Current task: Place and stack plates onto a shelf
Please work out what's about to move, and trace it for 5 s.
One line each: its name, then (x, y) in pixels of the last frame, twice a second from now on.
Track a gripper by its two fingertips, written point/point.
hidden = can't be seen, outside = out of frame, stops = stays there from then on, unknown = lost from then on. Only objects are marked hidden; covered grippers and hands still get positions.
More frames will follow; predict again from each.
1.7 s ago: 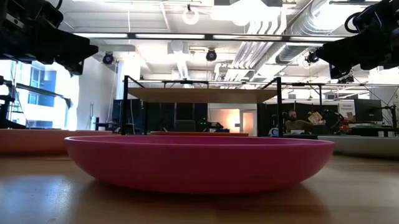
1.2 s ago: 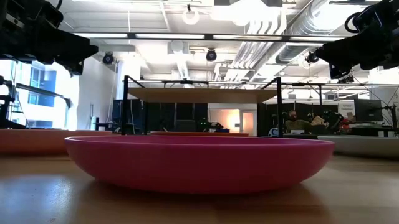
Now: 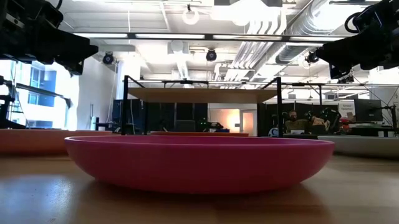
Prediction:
robot's right gripper: (322, 50)/(316, 54) (322, 50)/(316, 54) (322, 50)/(316, 54) (322, 50)/(316, 54) (322, 50)/(316, 54) (322, 50)/(316, 54) (322, 50)/(316, 54) (322, 50)/(316, 54) (322, 49)/(316, 53) (320, 16)/(315, 24) (320, 7)/(315, 17)

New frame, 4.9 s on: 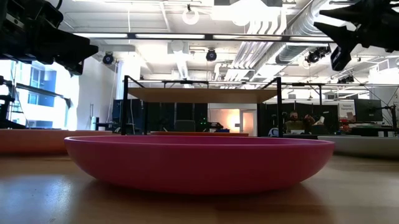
pink plate: (199, 164) (199, 164) (199, 164) (199, 164) (199, 164) (199, 164) (199, 164) (199, 164) (201, 159) (203, 152) (205, 145)
robot's left gripper: (98, 49)/(90, 43) (98, 49)/(90, 43) (98, 49)/(90, 43) (98, 49)/(90, 43) (98, 49)/(90, 43) (98, 49)/(90, 43) (94, 5)/outside (100, 1)/outside outside outside outside
robot's right gripper: (319, 13)/(314, 22) outside/(319, 6) outside outside outside (250, 9)/(251, 22) (270, 46)/(273, 60) (282, 58)/(285, 70) (333, 78)/(333, 89) (302, 69)/(309, 82) (285, 134)/(297, 141)

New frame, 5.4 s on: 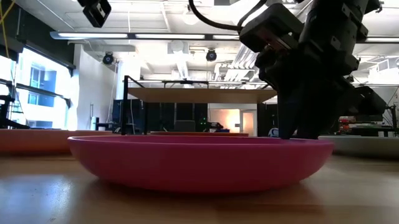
pink plate: (201, 163) (201, 163) (201, 163) (201, 163) (201, 163) (201, 163) (201, 163) (201, 163) (206, 164) (212, 166) (218, 140)
robot's left gripper: outside (108, 11)/outside (95, 56)/(85, 35) (77, 136)/(83, 118) (98, 112)/(104, 90) (141, 3)/outside outside stops
robot's right gripper: (284, 136)/(295, 143) (277, 135)/(288, 142) (274, 135)/(285, 142) (274, 135)/(285, 142) (274, 135)/(285, 142) (272, 133)/(282, 140) (272, 144)/(282, 151) (268, 144)/(278, 151) (270, 145)/(279, 152) (277, 150)/(278, 151) (278, 137)/(278, 137)

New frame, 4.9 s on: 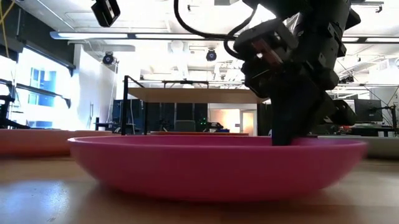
pink plate: (217, 167) (224, 31) hidden (244, 1) (221, 9) (218, 41) (228, 68) (229, 82) (232, 82) stops
robot's right gripper: (279, 148)/(279, 148) (264, 61)/(264, 61) outside (274, 3)/(274, 3) (241, 22)/(241, 22) (250, 51)/(250, 51) (256, 64)/(256, 64) (256, 81)/(256, 81) (262, 83)/(262, 83) stops

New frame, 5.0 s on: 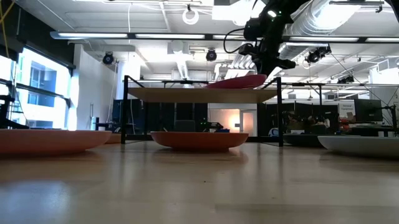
robot's right gripper: (261, 83)/(261, 83) (262, 84)/(263, 84) (257, 80)/(263, 81) (227, 66)/(227, 66) (197, 64)/(197, 64) (195, 81)/(195, 81) (202, 86)/(202, 86) (201, 84)/(201, 84) (195, 70)/(195, 70) (230, 26)/(230, 26) outside

